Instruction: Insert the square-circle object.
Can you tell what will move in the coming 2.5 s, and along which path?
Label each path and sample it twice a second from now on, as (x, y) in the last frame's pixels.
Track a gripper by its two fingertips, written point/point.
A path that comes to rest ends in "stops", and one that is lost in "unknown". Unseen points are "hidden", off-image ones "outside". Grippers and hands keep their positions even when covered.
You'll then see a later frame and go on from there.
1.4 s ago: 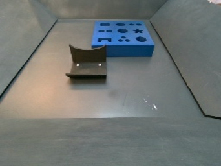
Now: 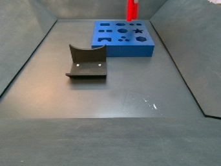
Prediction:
red square-circle peg: (132, 9) (134, 12) (135, 14) (137, 13) stops
robot gripper: (136, 3)/(131, 1) (136, 9)/(133, 7) (137, 11)/(135, 8) (139, 10)/(137, 8) stops

